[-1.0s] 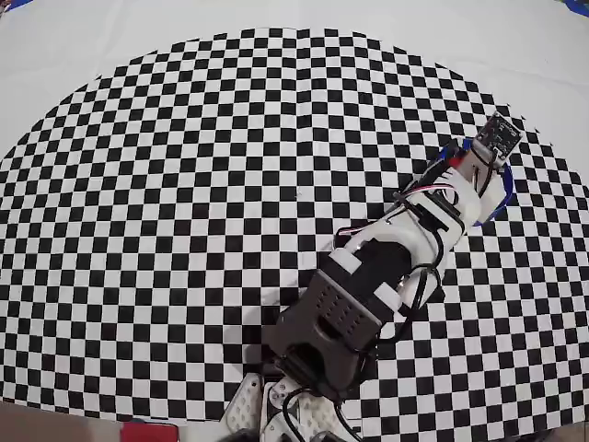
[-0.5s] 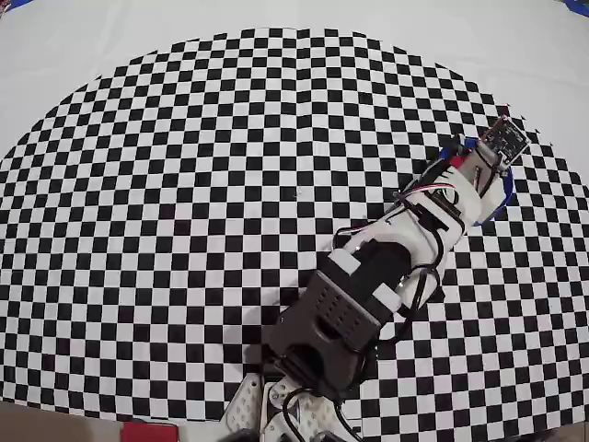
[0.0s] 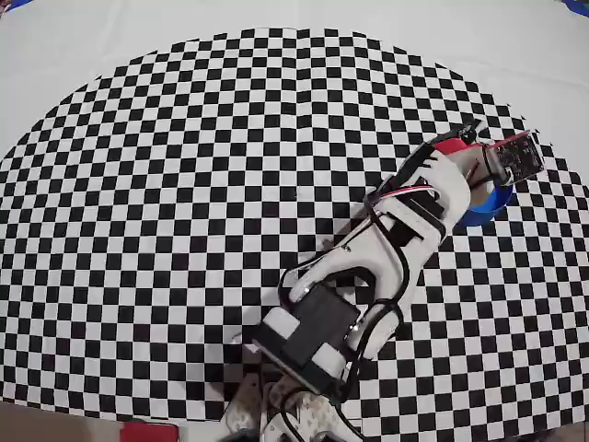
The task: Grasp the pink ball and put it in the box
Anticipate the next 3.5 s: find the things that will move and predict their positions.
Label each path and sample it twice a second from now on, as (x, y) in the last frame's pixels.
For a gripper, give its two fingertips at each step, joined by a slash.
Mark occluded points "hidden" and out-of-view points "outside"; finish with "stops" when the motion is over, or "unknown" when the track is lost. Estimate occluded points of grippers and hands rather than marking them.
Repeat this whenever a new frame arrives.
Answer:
gripper: (515, 109)/(508, 98) (435, 82)/(435, 82) (350, 119)/(349, 119) (300, 149)/(300, 149) (288, 177)/(288, 177) (289, 195)/(289, 195) stops

